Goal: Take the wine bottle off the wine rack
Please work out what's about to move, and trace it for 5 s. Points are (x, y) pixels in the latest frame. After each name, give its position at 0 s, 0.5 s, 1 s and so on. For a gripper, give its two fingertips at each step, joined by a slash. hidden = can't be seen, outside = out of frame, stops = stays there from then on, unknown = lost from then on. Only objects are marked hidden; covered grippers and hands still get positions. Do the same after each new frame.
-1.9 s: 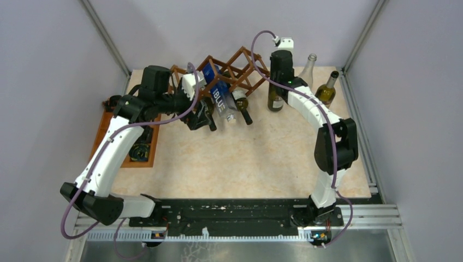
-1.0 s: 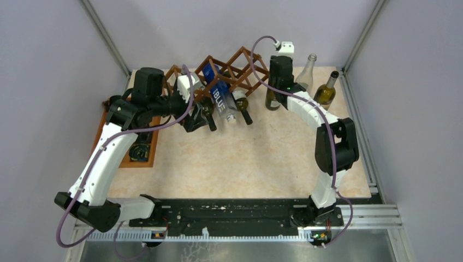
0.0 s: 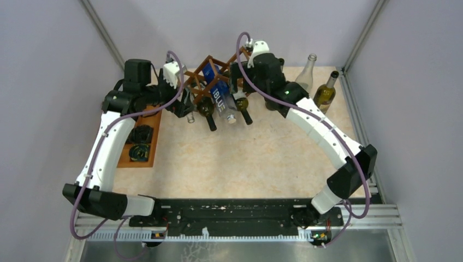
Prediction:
blue square bottle: (219, 93) (219, 93) (219, 93) (219, 93) (219, 93) (231, 117) (236, 137) (229, 152) (223, 157) stops
robot's left gripper: (181, 95)/(196, 108) (181, 100)/(195, 114) (182, 101)/(196, 115) (183, 101)/(196, 115) (183, 102)/(196, 117) (185, 112)/(192, 136) (186, 119)/(187, 144) (210, 130)/(203, 151) (214, 136)/(207, 157) (211, 142)/(205, 160) (209, 144)/(206, 159)
robot's right gripper: (230, 82)/(253, 77) (218, 110)/(236, 106) (217, 108)/(234, 107) (215, 106)/(227, 107) (217, 105)/(227, 107) (229, 129)/(240, 131) (238, 148)/(248, 150) (232, 164)/(242, 163) (226, 168)/(236, 166) (223, 172)/(232, 170) (218, 160)/(233, 154)

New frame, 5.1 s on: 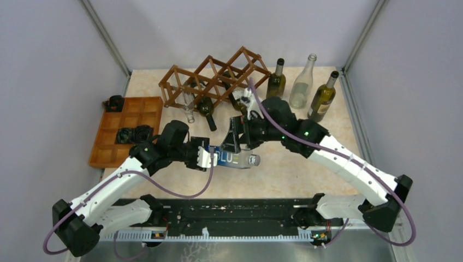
blue square bottle: (222, 157) (225, 143) (226, 132) (228, 129) (229, 129) (249, 124) (275, 113) (297, 103) (295, 101) stops
robot's left gripper: (209, 145)/(208, 161) (213, 149)/(216, 164) (221, 142)/(225, 155) (226, 146)/(226, 158) (227, 147)/(225, 160) (215, 121)/(223, 141) (183, 110)/(198, 124) stops
robot's right gripper: (221, 148)/(237, 142) (246, 120)/(265, 114) (250, 127)/(268, 118) (226, 127)/(241, 117) (221, 122)/(228, 114) (247, 125)/(260, 119) (286, 97)/(302, 96) (290, 91)/(304, 92) (290, 88)/(304, 89) (291, 89)/(305, 91) (297, 67)/(320, 75)

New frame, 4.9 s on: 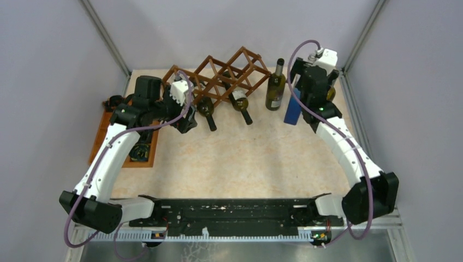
white-labelled green wine bottle: (237, 96) (237, 96) (237, 96) (237, 96) (237, 96) (237, 96) (237, 96) (242, 107) (247, 120) (243, 134) (212, 143)
robot's left gripper: (181, 110)/(196, 124) (178, 107)/(194, 120) (178, 109)/(193, 122) (177, 107)/(193, 121) (178, 109)/(194, 123) (179, 110)/(194, 124) (179, 110)/(194, 124) (180, 113)/(194, 128) (181, 116)/(190, 137) (199, 122)/(198, 146) (212, 127)/(205, 145)
robot's right gripper: (296, 71)/(319, 78) (258, 69)/(282, 70) (237, 108)/(255, 105) (236, 111)/(250, 108) (238, 115)/(246, 113) (235, 117)/(245, 116) (238, 117)/(243, 116) (244, 131)/(248, 130) (249, 144)/(254, 143) (250, 162)/(255, 161) (224, 171)/(229, 168)

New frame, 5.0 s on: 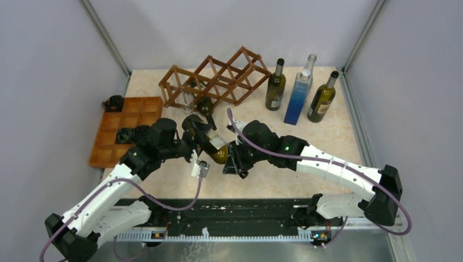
white-labelled green wine bottle: (212, 143) (208, 148) (211, 146) (215, 144) (216, 144) (226, 146) (266, 127) (275, 119) (274, 111) stops
robot's left gripper: (212, 127)/(205, 145) (210, 132)/(203, 147) (206, 134)/(204, 153) (211, 143)/(215, 162) (214, 145)/(218, 163) (215, 140)/(220, 161) (205, 127)/(213, 145) (196, 122)/(206, 138) (190, 119)/(202, 135) (188, 118)/(200, 134) (169, 101)/(185, 114)
robot's right gripper: (224, 171)/(229, 168) (222, 177)/(226, 174) (222, 153)/(241, 144) (237, 129)/(258, 126) (219, 123)/(231, 122) (228, 122)/(234, 121) (266, 108)/(273, 107) (274, 99)/(280, 99) (275, 90)/(281, 90) (266, 85)/(286, 86) (249, 62)/(274, 62)

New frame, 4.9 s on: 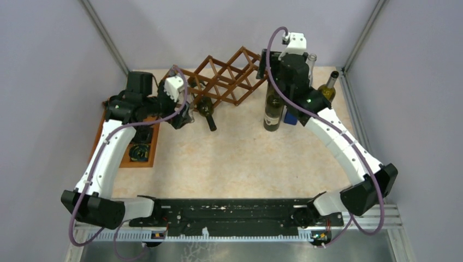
clear glass bottle: (187, 98) (187, 98) (187, 98) (187, 98) (187, 98) (186, 98) (188, 111) (187, 135) (187, 143) (186, 148) (186, 142)
robot's left gripper: (177, 105)/(191, 119) (158, 105)/(174, 115) (152, 112)/(168, 121) (150, 112)/(166, 122) (152, 112)/(166, 121) (153, 114)/(168, 125) (158, 116)/(169, 134) (173, 122)/(175, 144) (185, 139)/(182, 161) (186, 138)/(187, 160) (185, 137)/(188, 152)
robot's right gripper: (261, 63)/(285, 65) (211, 95)/(230, 90) (195, 114)/(211, 111) (182, 114)/(197, 113) (181, 118)/(191, 119) (181, 117)/(186, 118) (192, 133)/(197, 133) (201, 148)/(206, 147) (204, 154)/(209, 153) (198, 156)/(203, 155) (192, 151)/(209, 148)

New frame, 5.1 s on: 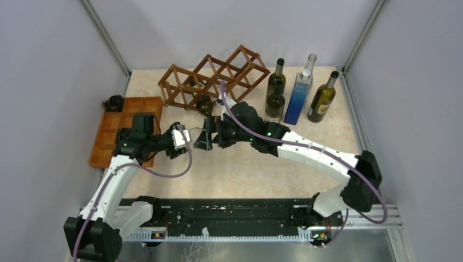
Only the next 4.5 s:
clear glass bottle: (186, 140) (189, 138) (190, 141) (192, 144) (246, 127) (287, 125) (289, 123) stops
robot's left gripper: (188, 135)/(191, 150) (198, 140)/(199, 153) (201, 146)/(199, 158) (202, 147)/(199, 159) (192, 133)/(198, 148) (186, 127)/(195, 143) (184, 126)/(194, 142) (182, 123)/(193, 138) (180, 115)/(193, 128) (165, 108)/(180, 118)
robot's right gripper: (194, 145)/(212, 141) (200, 143)/(215, 132) (182, 141)/(191, 129) (183, 140)/(189, 133) (235, 127)/(246, 123) (284, 118)/(298, 120) (285, 113)/(299, 116) (286, 115)/(300, 119) (285, 104)/(307, 111) (240, 89)/(263, 88)

